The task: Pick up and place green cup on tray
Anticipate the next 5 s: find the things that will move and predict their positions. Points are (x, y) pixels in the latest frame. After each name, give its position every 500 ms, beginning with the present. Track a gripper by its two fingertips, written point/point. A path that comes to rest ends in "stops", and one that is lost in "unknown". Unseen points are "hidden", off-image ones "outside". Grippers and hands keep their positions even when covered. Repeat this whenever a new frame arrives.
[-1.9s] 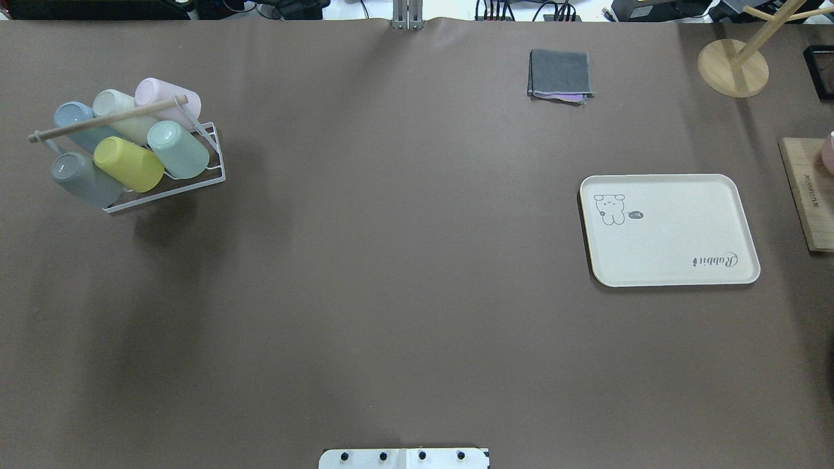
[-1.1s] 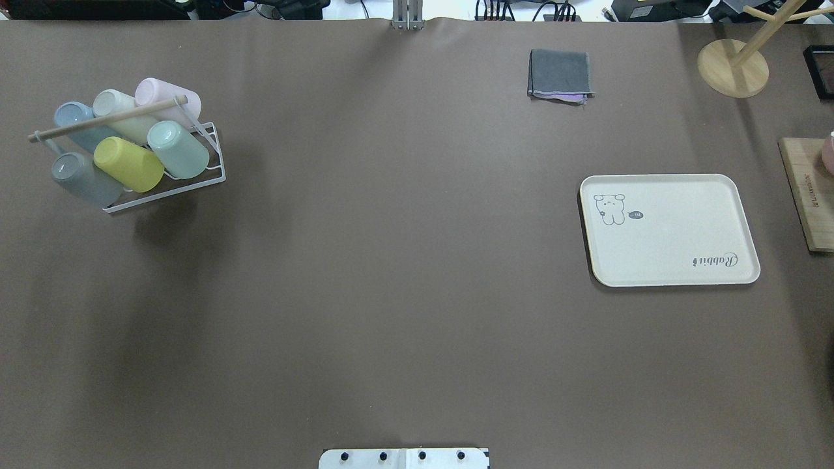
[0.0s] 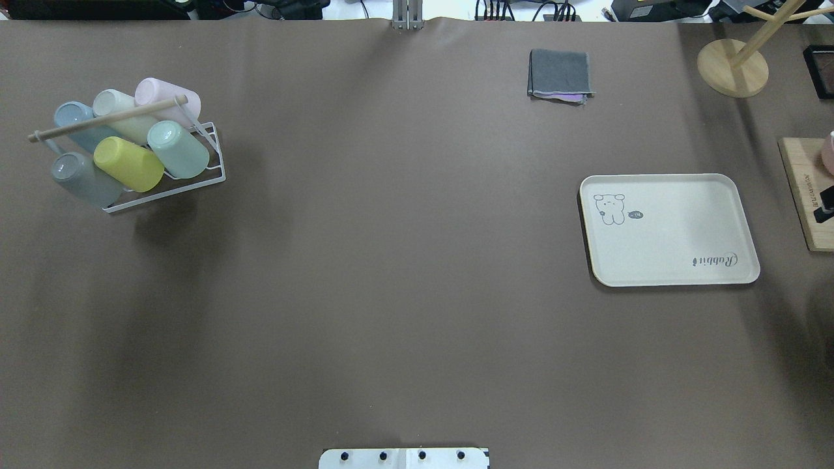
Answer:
white rabbit tray: (669, 231) (669, 231) (669, 231) (669, 231) (669, 231) (669, 231) (670, 231) (674, 231) (671, 232) (668, 230) (641, 226)
robot's left gripper: outside outside outside outside (11, 80)/(74, 101) (109, 92)/(149, 141) (175, 114)/(179, 176) (220, 140)/(199, 195) (229, 163)/(193, 207) (208, 167)/(166, 202) (210, 168)/(164, 196)
robot's right gripper: (787, 220)/outside (751, 236)/(799, 232) (750, 239)/(796, 236) (745, 236)/(785, 234) (744, 236)/(774, 234) (742, 233)/(766, 232) (745, 234)/(762, 233) (750, 235)/(759, 234) (748, 236)/(752, 236) (747, 230)/(750, 230) (761, 225)/(763, 225)

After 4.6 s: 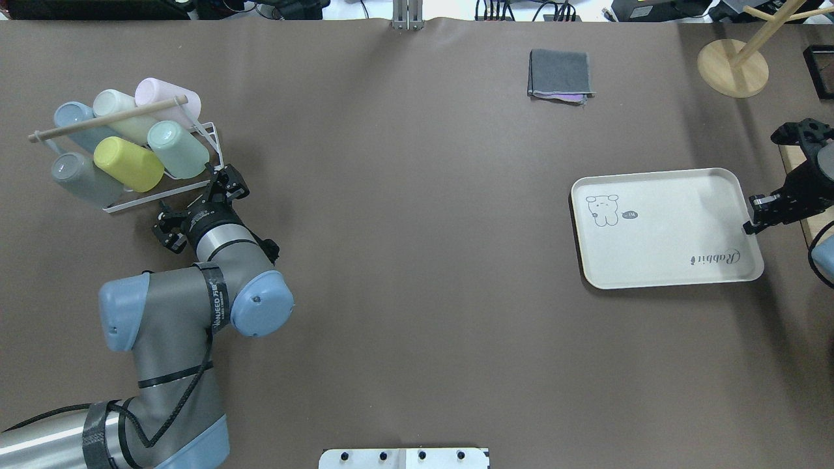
green cup: (177, 149) (177, 149) (177, 149) (177, 149) (177, 149) (173, 139) (168, 129) (154, 91) (154, 55) (189, 51) (252, 83)
white rabbit tray: (667, 229) (636, 225) (605, 221) (562, 221) (450, 246) (418, 248) (387, 250) (372, 256) stops
robot's left gripper: (208, 168)/(165, 202) (211, 167)/(164, 194) (213, 159)/(165, 183) (208, 148)/(163, 173) (204, 139)/(159, 162) (195, 132)/(151, 153) (186, 123)/(152, 140) (173, 69)/(135, 85) (163, 26)/(126, 47) (220, 28)/(197, 56) (272, 65)/(274, 103)
robot's right gripper: (749, 229)/(752, 229) (763, 226)/(765, 226) (759, 226)/(761, 226) (644, 220)/(646, 220) (537, 244)/(539, 244) (493, 259)/(495, 259) (468, 259)/(470, 259) (454, 264)/(458, 264) (449, 259)/(487, 265) (496, 238)/(538, 237) (569, 209)/(610, 203)

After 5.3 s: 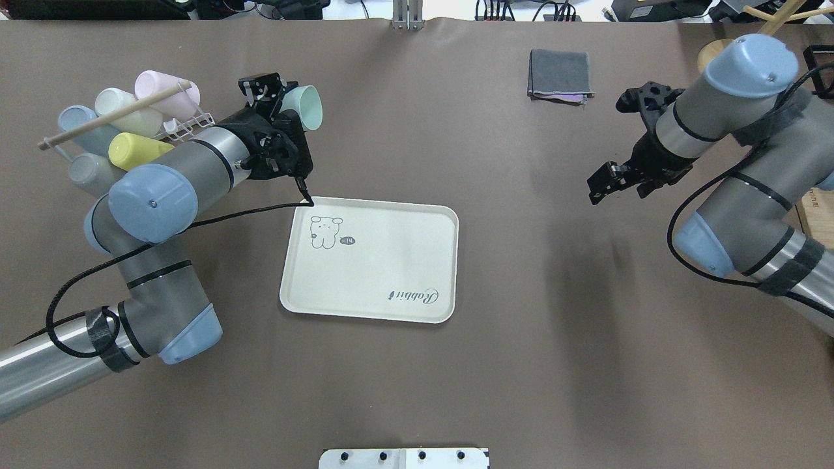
green cup: (289, 107) (336, 171) (372, 221) (382, 234) (387, 239) (387, 239) (396, 240) stops
robot's left gripper: (305, 94)/(317, 131) (358, 152)/(374, 186) (376, 209)/(389, 241) (389, 224)/(403, 254) (392, 228)/(407, 256) (392, 228)/(407, 255) (390, 227)/(407, 257) (385, 224)/(406, 261) (395, 207)/(418, 247) (375, 140)/(404, 179) (283, 23)/(320, 57)
robot's right gripper: (606, 195)/(651, 188) (685, 205)/(737, 198) (730, 217)/(786, 212) (746, 226)/(803, 223) (756, 239)/(812, 235) (762, 242)/(819, 238) (766, 245)/(823, 242) (771, 250)/(828, 247) (776, 255)/(833, 253) (777, 254)/outside (787, 249)/outside

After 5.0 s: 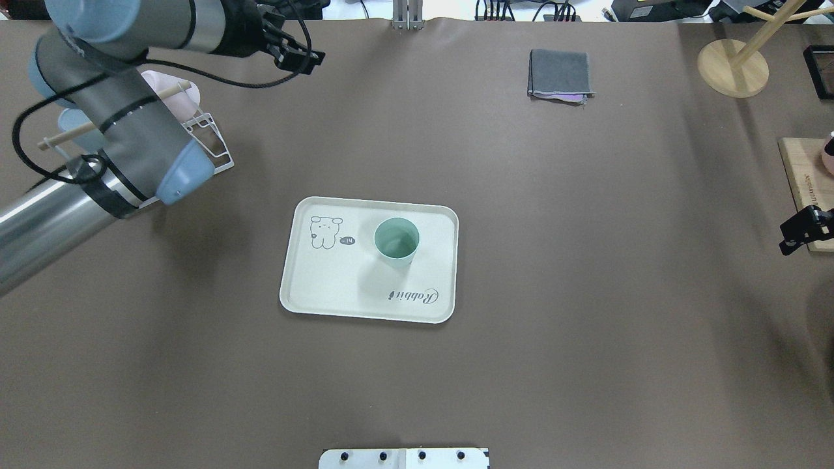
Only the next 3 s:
robot's left gripper: (283, 23)/(320, 57) outside outside/(24, 2) outside outside outside outside
robot's right gripper: (787, 249)/outside (832, 238)/outside outside outside stops

